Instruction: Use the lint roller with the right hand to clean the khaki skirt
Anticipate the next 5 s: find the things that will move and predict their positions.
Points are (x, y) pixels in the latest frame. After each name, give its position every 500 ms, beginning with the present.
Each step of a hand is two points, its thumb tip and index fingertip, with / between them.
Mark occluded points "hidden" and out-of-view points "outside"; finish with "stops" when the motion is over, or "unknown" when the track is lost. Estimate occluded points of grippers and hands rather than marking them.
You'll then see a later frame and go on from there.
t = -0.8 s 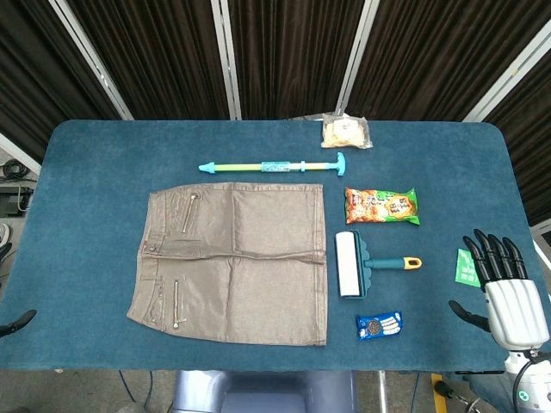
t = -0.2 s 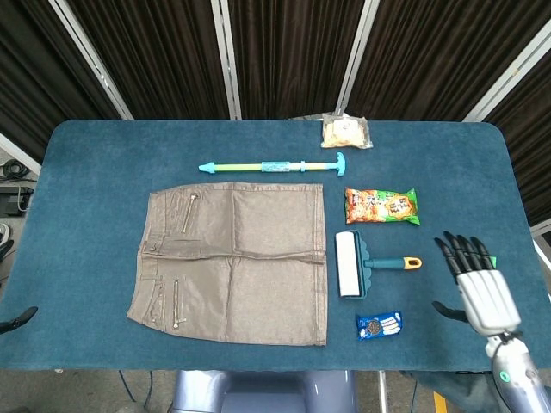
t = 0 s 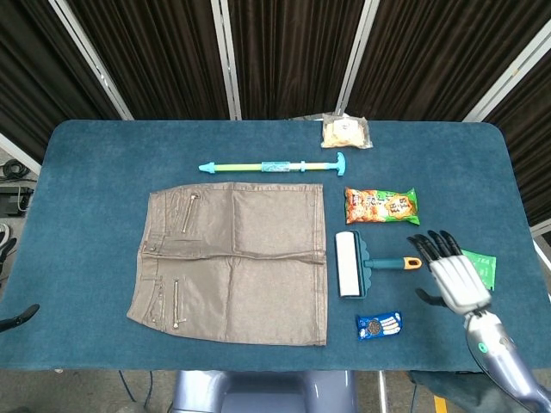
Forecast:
teal lint roller: (368, 264) (368, 264) (368, 264) (366, 263) (360, 258) (321, 259) (283, 280) (269, 290) (306, 258) (297, 271) (274, 297)
left robot hand: (38, 306)/(15, 239) (38, 302)/(15, 237) (38, 302)/(15, 236) (37, 301)/(15, 235) (37, 300)/(14, 234) (36, 299)/(13, 232) (31, 298)/(6, 231) (28, 297)/(2, 230) (33, 297)/(8, 230) stops
right robot hand: (417, 291)/(408, 238) (393, 277)/(374, 239) (388, 276)/(370, 246) (383, 271)/(370, 250) (378, 265)/(365, 246) (334, 261)/(324, 247) (291, 261)/(285, 262) (273, 253)/(270, 267) (312, 226)/(308, 238) (300, 238)/(297, 250) (272, 262)/(271, 276)

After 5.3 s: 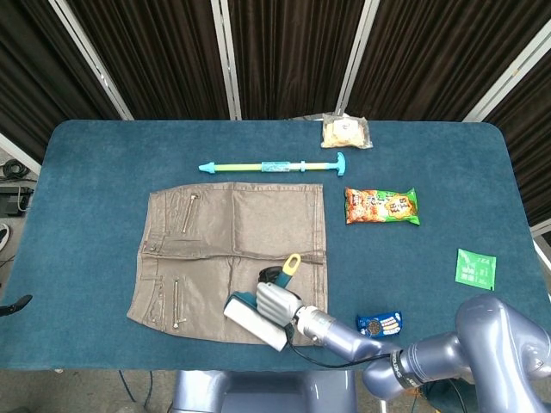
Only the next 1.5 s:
teal lint roller: (265, 307) (301, 266) (339, 248) (381, 237)
left robot hand: (31, 297)/(5, 230) (34, 297)/(10, 230) (38, 298)/(16, 232) (39, 301)/(16, 234)
right robot hand: (261, 274)/(261, 287) (303, 233)/(299, 246) (350, 218)/(343, 229) (407, 210)/(395, 218)

